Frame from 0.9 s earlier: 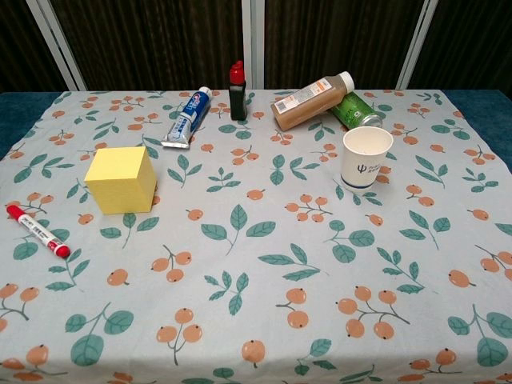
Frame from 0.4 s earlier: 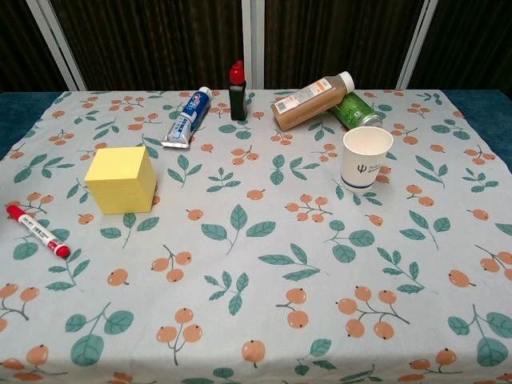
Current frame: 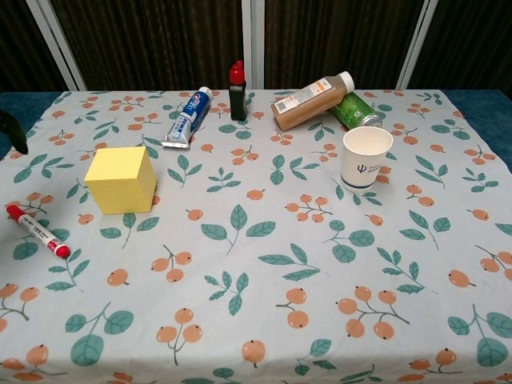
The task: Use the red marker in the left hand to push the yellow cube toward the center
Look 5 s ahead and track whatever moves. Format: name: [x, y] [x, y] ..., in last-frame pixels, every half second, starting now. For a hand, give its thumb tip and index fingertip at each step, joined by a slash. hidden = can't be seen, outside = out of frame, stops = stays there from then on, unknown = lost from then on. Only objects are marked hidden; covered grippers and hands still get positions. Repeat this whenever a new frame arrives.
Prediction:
red and white marker: [38, 231] [38, 231] [38, 231] [39, 232] [39, 234] [35, 233] [28, 223] [25, 203] [35, 188] [53, 183] [84, 179]
yellow cube: [122, 180] [122, 180] [122, 180] [122, 180] [122, 180] [122, 180] [122, 180] [122, 180] [122, 180] [130, 180] [156, 181]
left robot hand: [0, 202]/[25, 153] [23, 229]/[60, 199] [22, 239]/[49, 216] [27, 242]/[45, 224] [30, 238]/[39, 226] [30, 238]/[30, 222] [22, 229]/[15, 212] [15, 211]/[4, 195] [25, 196]/[11, 183] [57, 190]/[44, 175] [89, 186]/[79, 171]

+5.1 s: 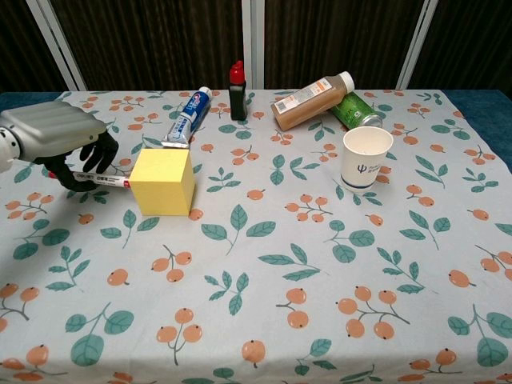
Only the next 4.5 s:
red and white marker: [91, 178] [129, 175] [149, 177] [141, 178] [183, 186] [210, 184] [170, 165] [102, 189] [119, 194] [119, 196]
yellow cube: [162, 182] [200, 183] [218, 186] [218, 186] [253, 189] [281, 185] stops
left robot hand: [96, 186]/[86, 170] [131, 183]/[122, 167] [150, 184]/[142, 168] [138, 185]/[130, 169] [179, 193]/[172, 176] [206, 190]/[198, 173] [168, 172]/[158, 156] [100, 196]/[91, 181] [73, 176]/[82, 147] [26, 157]/[43, 108]

